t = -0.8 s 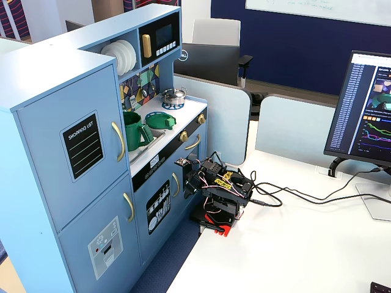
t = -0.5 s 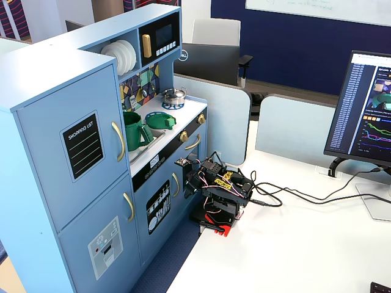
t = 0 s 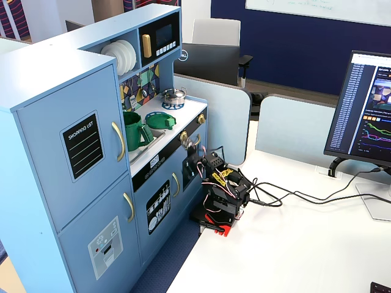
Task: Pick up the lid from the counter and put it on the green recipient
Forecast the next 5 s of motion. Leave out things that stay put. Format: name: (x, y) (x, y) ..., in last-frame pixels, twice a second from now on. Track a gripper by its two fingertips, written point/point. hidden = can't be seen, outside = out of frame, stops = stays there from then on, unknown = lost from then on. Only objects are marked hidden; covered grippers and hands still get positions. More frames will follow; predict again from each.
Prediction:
green lid: (161, 121) (161, 121) (161, 121) (160, 120) (152, 110) (140, 107) (131, 108) (130, 113) (130, 116) stops
black robot gripper: (183, 187)/(185, 186) (171, 131)/(173, 130) (165, 126)/(173, 122) (164, 124)/(170, 121) (157, 113)/(162, 110) (146, 110)/(151, 106) (137, 110)/(141, 106) (136, 116)/(140, 111) (135, 120)/(141, 113) (143, 128)/(153, 120) (162, 157)/(170, 153)

